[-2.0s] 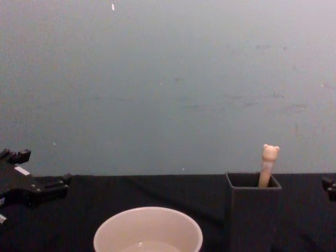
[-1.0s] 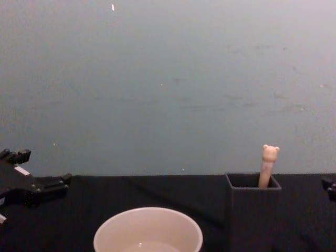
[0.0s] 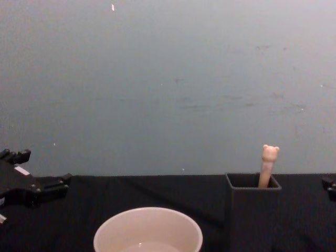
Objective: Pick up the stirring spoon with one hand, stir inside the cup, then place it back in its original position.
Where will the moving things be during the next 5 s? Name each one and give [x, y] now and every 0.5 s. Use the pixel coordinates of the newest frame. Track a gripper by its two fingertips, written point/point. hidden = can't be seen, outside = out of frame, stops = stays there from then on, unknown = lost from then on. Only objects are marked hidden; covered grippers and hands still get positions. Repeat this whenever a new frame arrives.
metal spoon with bear-shaped handle: [261, 195] [261, 195] [261, 195] [261, 195] [261, 195] [261, 195] [261, 195] [260, 196] [259, 198] [259, 198] [261, 164]
right gripper: [324, 183]/[335, 164] [320, 175]/[335, 157] [313, 170]/[333, 153] [293, 176]/[317, 158] [262, 169]/[284, 152] [250, 168]/[272, 151] [249, 168]/[270, 151] [251, 164]/[267, 154] [257, 161]/[265, 156] [257, 161]/[265, 156] [264, 122]/[272, 117]

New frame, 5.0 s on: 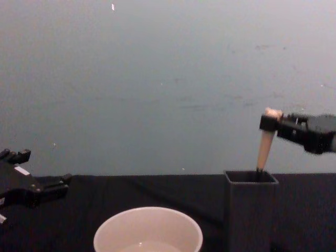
metal spoon with bear-shaped handle: [261, 164] [264, 115] [223, 114] [189, 141] [160, 187] [156, 202] [160, 209] [176, 215] [150, 228] [154, 206] [153, 212]
right gripper: [264, 122]/[272, 117] [275, 69]/[285, 65] [233, 66]/[243, 61] [195, 95]/[204, 88] [159, 145]/[169, 136] [154, 163]/[163, 153] [156, 172]/[165, 162] [175, 176]/[183, 165] [148, 186]/[157, 174] [151, 167]/[160, 157] [150, 172]/[160, 162]

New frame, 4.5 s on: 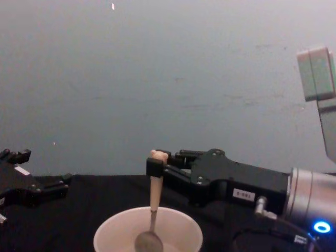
metal spoon with bear-shaped handle: [154, 206] [153, 212] [152, 218] [150, 224] [157, 206] [155, 212] [151, 224] [144, 214] [154, 205] [168, 210] [161, 222]
right gripper: [151, 167]/[160, 157] [150, 172]/[160, 162] [149, 176]/[159, 166] [149, 181]/[159, 170] [153, 167]/[163, 158] [151, 172]/[161, 162] [147, 182]/[158, 171] [140, 174]/[150, 163] [149, 166]/[159, 157] [165, 171]/[174, 162] [158, 181]/[167, 170]

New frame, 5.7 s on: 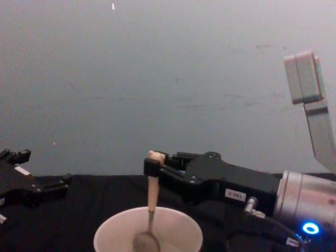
metal spoon with bear-shaped handle: [152, 206] [163, 198] [167, 180] [202, 114] [253, 101] [259, 127] [255, 160] [254, 192] [256, 197] stops
right gripper: [148, 167]/[158, 159] [160, 160]/[170, 152] [165, 140]/[174, 132] [206, 69]/[216, 64] [259, 55]/[269, 51] [264, 84]/[274, 78] [256, 119]/[265, 114] [250, 154]/[259, 149] [252, 161]/[261, 156] [250, 165]/[261, 159] [245, 168]/[265, 159]

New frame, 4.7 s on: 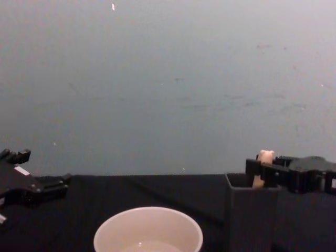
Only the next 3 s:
right gripper: [249, 167]/[261, 160] [243, 169]/[267, 159] [244, 152]/[270, 142] [268, 158]/[302, 146] [282, 172]/[320, 159] [280, 181]/[319, 167] [281, 179]/[319, 166]

